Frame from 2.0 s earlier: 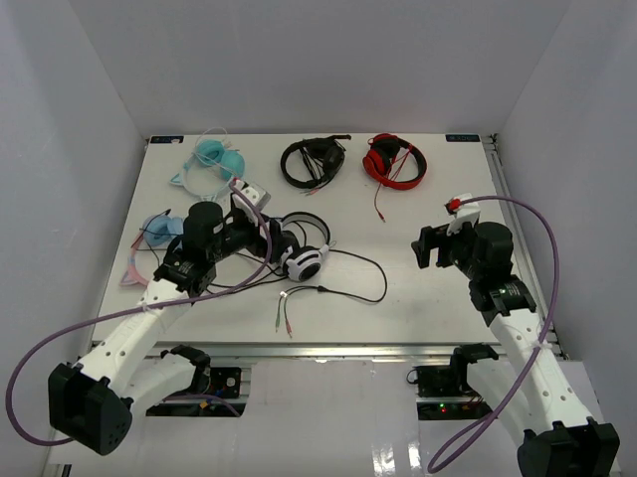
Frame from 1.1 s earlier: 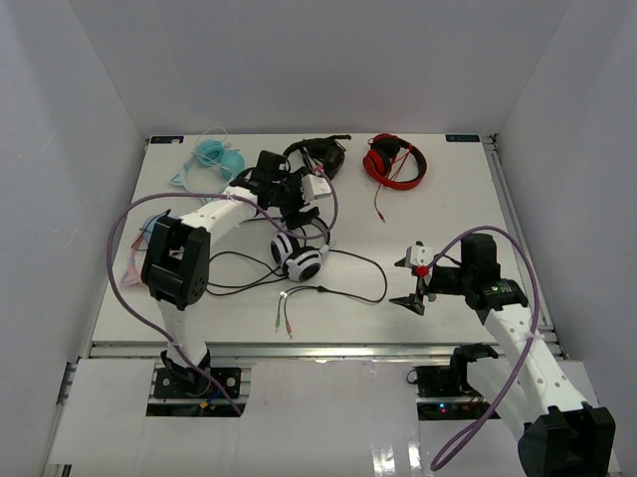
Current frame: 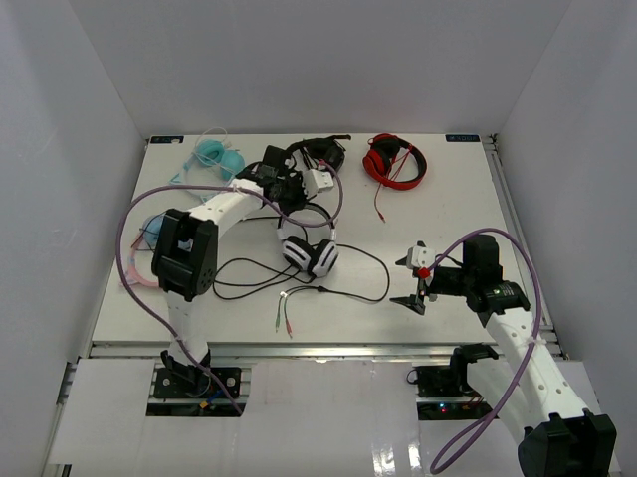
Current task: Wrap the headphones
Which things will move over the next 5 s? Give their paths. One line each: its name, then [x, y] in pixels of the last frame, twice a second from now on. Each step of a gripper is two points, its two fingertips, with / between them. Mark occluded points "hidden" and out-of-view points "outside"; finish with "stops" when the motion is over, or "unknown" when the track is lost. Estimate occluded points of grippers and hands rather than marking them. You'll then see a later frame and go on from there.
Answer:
white and black headphones with cable: [308, 242] [304, 255] [305, 254] [311, 253] [310, 251] [300, 203] [301, 141] [299, 124] [297, 137] [297, 138] [290, 132]
robot's left gripper: [303, 207]/[304, 209] [265, 253]/[267, 253] [266, 255]/[284, 252] [272, 252]/[285, 252] [276, 256]/[276, 256] [261, 212]/[261, 212] [257, 146]/[257, 146] [253, 130]/[253, 130] [250, 149]/[250, 149] [257, 149]/[257, 149] [247, 150]/[247, 150]
robot's right gripper: [389, 298]/[394, 264] [390, 297]/[396, 263] [391, 295]/[399, 261] [393, 293]/[401, 260] [395, 292]/[405, 260] [387, 258]/[396, 227] [346, 263]/[342, 230] [354, 251]/[360, 219] [356, 281]/[350, 245] [345, 304]/[333, 267] [344, 261]/[344, 260]

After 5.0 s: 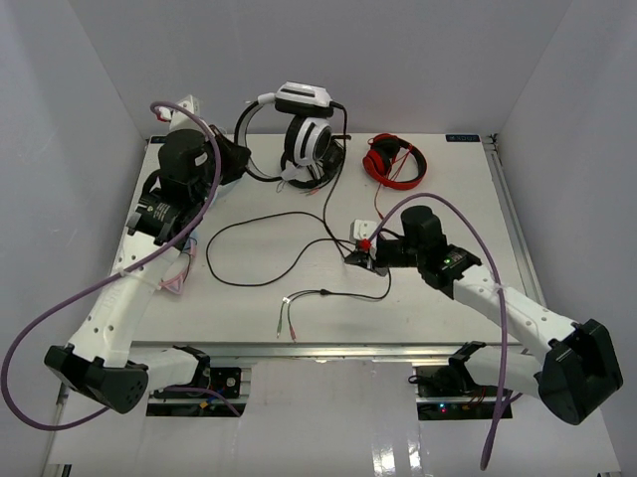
white and black headphones with cable: [290, 132] [292, 223] [329, 246] [332, 269] [345, 269] [359, 213] [316, 107] [290, 95] [284, 137] [328, 231] [328, 243]
robot's left gripper: [247, 150]/[247, 150] [249, 221]/[249, 221] [288, 232]/[288, 232] [296, 248]/[296, 248] [316, 243]/[316, 243] [326, 195]/[326, 195] [286, 130]/[286, 130] [250, 126]/[250, 126] [244, 156]/[244, 156] [298, 227]/[298, 227] [288, 219]/[288, 219]
robot's right gripper: [344, 261]/[344, 260] [395, 179]/[396, 178] [372, 182]/[372, 181] [369, 200]/[369, 199] [363, 206]/[363, 205] [345, 227]/[347, 209] [336, 246]/[334, 233] [329, 259]/[329, 259] [343, 225]/[343, 224] [366, 192]/[366, 192] [375, 198]/[375, 198]

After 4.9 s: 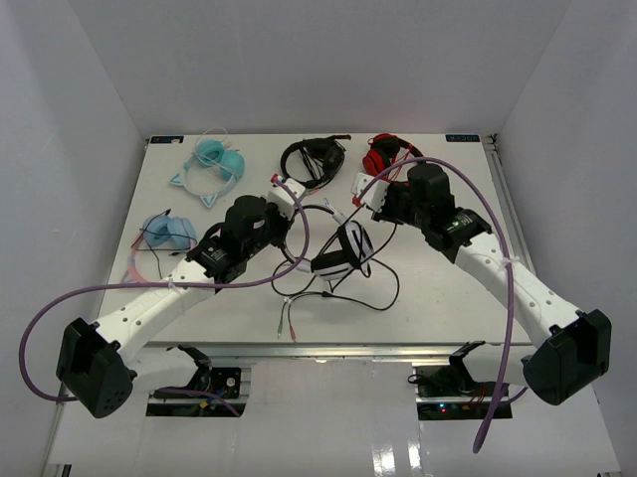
white and black headphones with cable: [329, 244] [317, 234] [315, 234] [339, 228] [351, 146] [356, 111] [354, 109] [313, 98] [297, 154] [322, 228] [337, 251]
robot's left gripper: [293, 219]/[293, 219] [270, 208]/[270, 208] [275, 214]/[275, 214] [294, 210]/[294, 210] [300, 147]/[300, 147] [308, 117]/[308, 117] [307, 122]/[307, 122] [285, 109]/[285, 109] [242, 153]/[242, 153] [287, 212]/[287, 212] [296, 224]/[296, 224]
robot's right gripper: [377, 198]/[377, 198] [360, 199]/[360, 198] [364, 188]/[364, 187] [350, 217]/[356, 202] [337, 240]/[339, 226] [333, 234]/[342, 209] [308, 199]/[319, 176] [303, 232]/[304, 232] [329, 226]/[330, 226] [364, 189]/[365, 188] [377, 192]/[377, 192]

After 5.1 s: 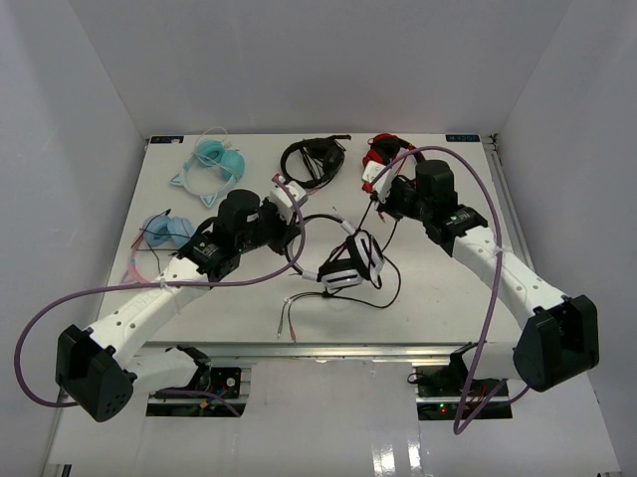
white and black headphones with cable: [338, 253] [384, 202] [406, 151] [318, 82] [324, 189] [337, 258] [358, 208] [363, 145] [316, 149] [341, 233] [364, 198]
robot's left gripper: [302, 230]/[302, 230] [337, 186]/[337, 186] [368, 129]/[368, 129] [257, 92]/[257, 92] [231, 158]/[231, 158] [296, 225]/[296, 225] [307, 197]/[307, 197] [315, 95]/[315, 95] [252, 112]/[252, 112] [308, 225]/[308, 225] [313, 175]/[313, 175]
robot's right gripper: [373, 196]/[373, 195] [348, 222]/[350, 216] [311, 241]/[309, 233] [329, 279]/[329, 278] [348, 231]/[348, 230] [375, 184]/[375, 184] [357, 225]/[357, 224] [338, 246]/[337, 245] [342, 237]/[342, 237] [369, 193]/[370, 193] [369, 215]/[370, 215]

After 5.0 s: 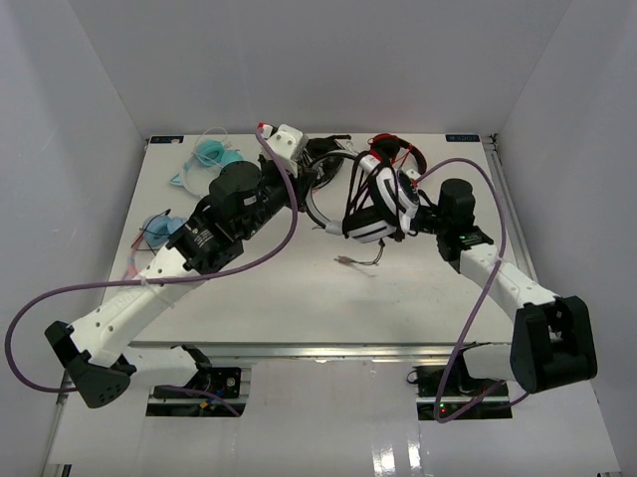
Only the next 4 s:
white and black headphones with cable: [365, 196] [366, 142] [358, 181] [341, 227] [340, 249] [345, 264] [345, 271] [331, 266] [329, 264]
robot's left gripper: [317, 170]/[317, 170] [305, 133]/[305, 133] [311, 169]/[311, 169] [302, 209]/[302, 209] [310, 234]/[310, 234] [313, 248]/[313, 248] [313, 258]/[313, 258] [294, 253]/[295, 253] [272, 220]/[302, 227]
robot's right gripper: [362, 221]/[362, 221] [349, 237]/[349, 237] [358, 217]/[359, 216] [364, 246]/[365, 245] [372, 252]/[372, 250] [362, 244]/[362, 241] [363, 234]/[363, 215] [385, 232]/[394, 210] [387, 251]/[406, 228]

